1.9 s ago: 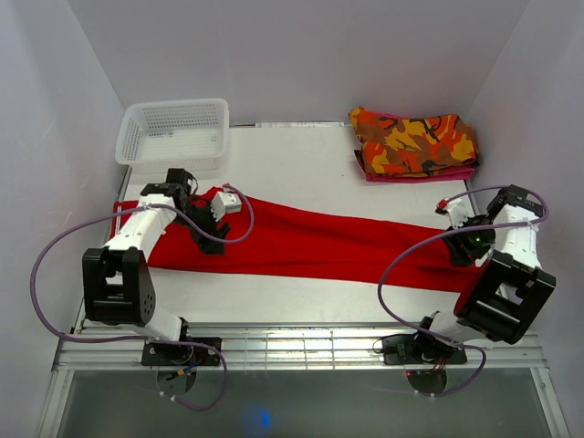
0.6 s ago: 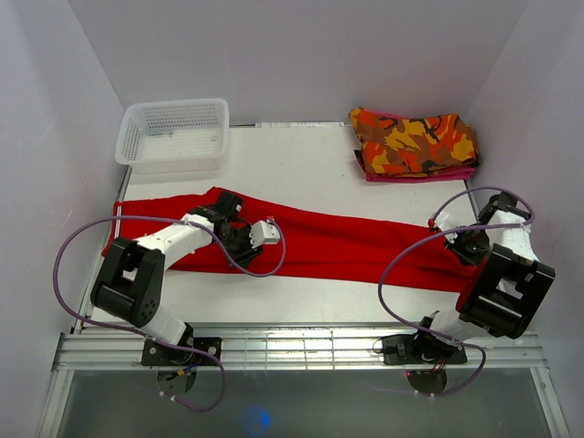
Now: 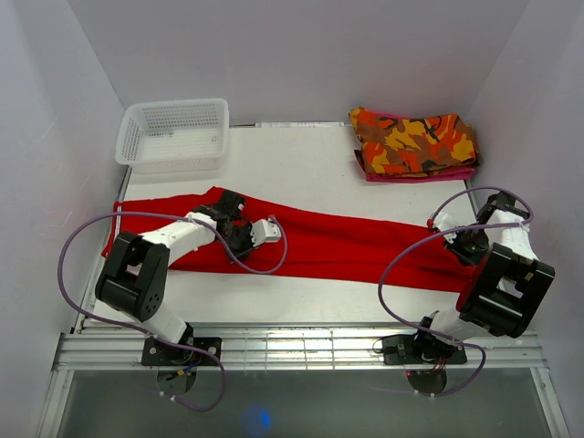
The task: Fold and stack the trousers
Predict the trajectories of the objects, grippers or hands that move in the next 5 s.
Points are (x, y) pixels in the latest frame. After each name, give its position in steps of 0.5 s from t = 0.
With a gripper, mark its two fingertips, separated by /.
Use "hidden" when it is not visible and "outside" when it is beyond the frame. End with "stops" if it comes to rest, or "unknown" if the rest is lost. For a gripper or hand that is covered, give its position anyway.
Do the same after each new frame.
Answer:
red trousers: (290, 243) (289, 245) (288, 253) (287, 255) (288, 256) (289, 258) (289, 258) (291, 257) (303, 254) (308, 251) (309, 250)
robot's left gripper: (247, 259)/(247, 259) (243, 259)/(243, 259) (239, 276)/(239, 276) (244, 278)/(244, 278) (241, 278)/(241, 278) (238, 281)/(239, 289) (249, 242)/(254, 258) (246, 247)/(258, 258) (237, 219)/(252, 227) (213, 214)/(228, 221) (212, 256)/(220, 270)
robot's right gripper: (463, 264)/(463, 264) (466, 263)/(466, 263) (468, 267)/(469, 267) (465, 274)/(470, 271) (460, 274)/(465, 272) (463, 273)/(469, 270) (448, 239)/(459, 233) (419, 275)/(423, 270) (454, 266)/(458, 261) (377, 179)/(383, 171) (270, 180)/(276, 176)

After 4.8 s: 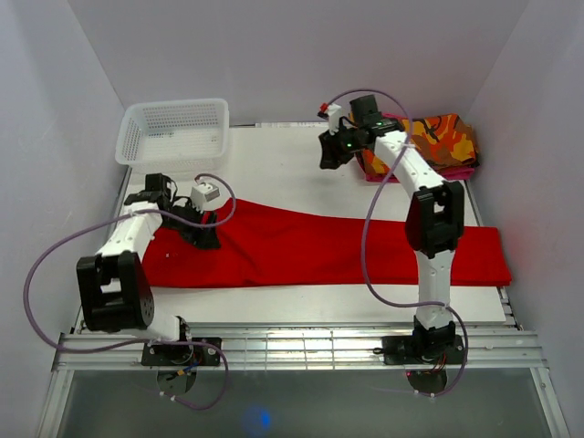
robot's left gripper: (208, 235)/(221, 246) (211, 269)/(219, 284) (214, 270)/(221, 286) (215, 276)/(219, 284) (215, 277)/(218, 283) (219, 261)/(225, 275) (236, 276)/(238, 284) (230, 288)/(230, 290) (234, 265)/(241, 282) (176, 218)/(198, 221) (126, 251)/(146, 241)
robot's right gripper: (320, 167)/(327, 161) (240, 190)/(248, 185) (229, 198)/(237, 194) (230, 195)/(230, 195) (243, 181)/(244, 180) (226, 200)/(233, 197) (228, 200)/(228, 200) (234, 198)/(234, 198) (238, 183)/(253, 174) (314, 181)/(329, 165) (348, 239)/(361, 221)

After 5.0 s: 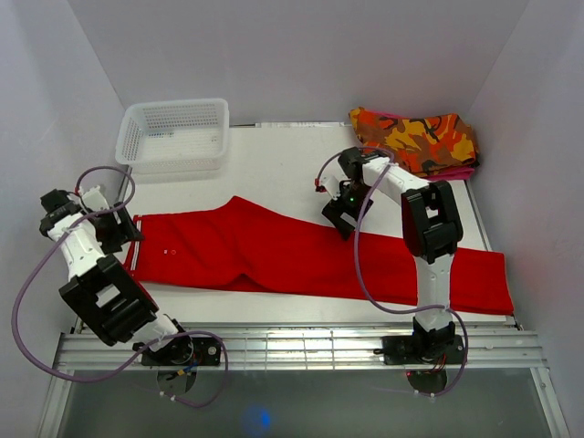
red trousers: (308, 258) (308, 258) (308, 258) (310, 258) (310, 257) (309, 256) (309, 256) (309, 256) (309, 256) (309, 253) (287, 238)
robot's left gripper: (123, 247)/(144, 237) (130, 264)/(147, 251) (127, 263)/(144, 252) (147, 257)/(152, 252) (137, 240)/(137, 240) (134, 248)/(137, 247) (109, 239)/(134, 234) (132, 242)/(148, 234) (126, 198)/(147, 198) (177, 244)/(178, 244) (153, 230)/(155, 229)
robot's right gripper: (345, 240)/(358, 222) (366, 236)/(379, 217) (366, 236)/(379, 217) (368, 236)/(381, 216) (371, 237)/(384, 216) (371, 237)/(383, 216) (363, 234)/(373, 214) (355, 231)/(366, 211) (383, 256)/(393, 244) (395, 269)/(403, 260) (370, 242)/(375, 232)

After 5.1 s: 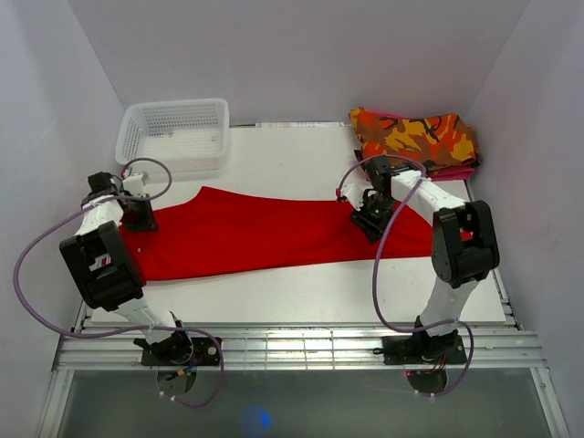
robot's left gripper: (157, 228)/(159, 228) (173, 238)/(177, 237) (173, 238)/(177, 238) (173, 238)/(177, 238) (172, 239)/(177, 238) (172, 239)/(176, 239) (177, 236)/(184, 236) (236, 254)/(238, 254) (221, 256)/(227, 256) (213, 241)/(225, 244) (210, 236)/(223, 239)
robot's right gripper: (371, 242)/(376, 233) (371, 245)/(373, 236) (363, 252)/(364, 241) (366, 253)/(366, 244) (367, 248)/(367, 248) (370, 262)/(370, 257) (353, 247)/(355, 242) (348, 264)/(350, 262) (378, 247)/(396, 238) (454, 234)/(484, 233) (460, 246)/(482, 247)

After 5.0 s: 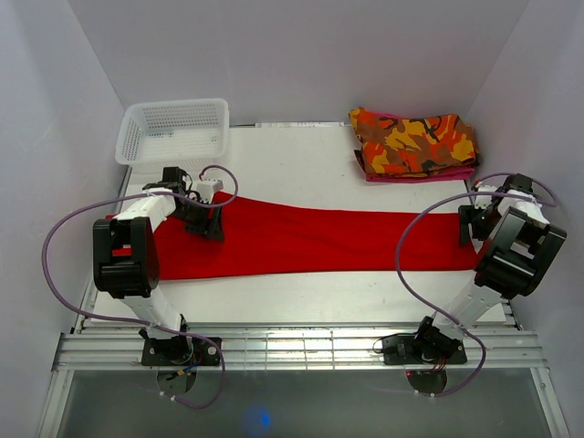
red trousers: (284, 240) (287, 240) (301, 240) (286, 235) (278, 236) (270, 236) stops
robot's left gripper: (210, 236)/(223, 239) (208, 234)/(222, 237) (189, 223)/(211, 225) (175, 246)/(194, 243) (177, 248)/(196, 244) (177, 247)/(197, 243) (177, 247)/(197, 243) (176, 247)/(197, 243) (184, 227)/(202, 227) (224, 225)/(233, 226) (269, 231)/(276, 232)
robot's right gripper: (461, 246)/(483, 246) (458, 251)/(459, 251) (497, 236)/(498, 236) (409, 205)/(410, 205) (338, 219)/(338, 219) (296, 230)/(297, 229) (282, 234)/(282, 234) (271, 235)/(285, 231) (318, 202)/(329, 197) (358, 238)/(363, 236) (369, 244)/(374, 245)

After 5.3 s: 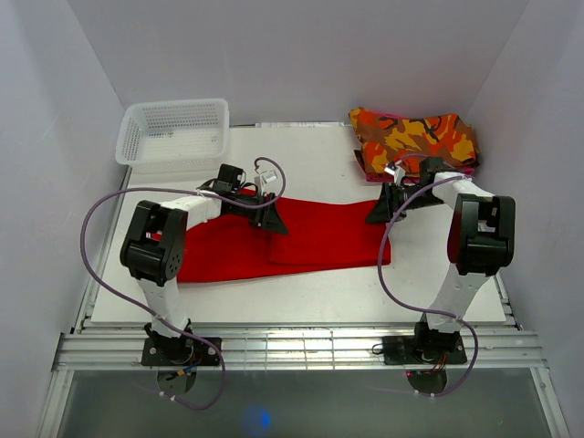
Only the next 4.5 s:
red trousers: (267, 237) (267, 238) (267, 238) (267, 238) (267, 238) (267, 238) (269, 237) (282, 237) (295, 237) (308, 236)
robot's left gripper: (283, 232)/(288, 233) (288, 242)/(294, 242) (287, 243)/(292, 243) (286, 244)/(292, 245) (273, 224)/(285, 234) (189, 183)/(213, 185) (148, 223)/(164, 214) (144, 243)/(156, 232) (143, 252)/(156, 243) (171, 255)/(181, 248)
robot's right gripper: (365, 221)/(369, 222) (363, 214)/(365, 216) (366, 234)/(368, 236) (368, 260)/(369, 263) (394, 206)/(411, 206) (403, 191)/(424, 186) (385, 232)/(401, 235) (375, 228)/(381, 229) (392, 231)/(392, 231) (408, 212)/(409, 212)

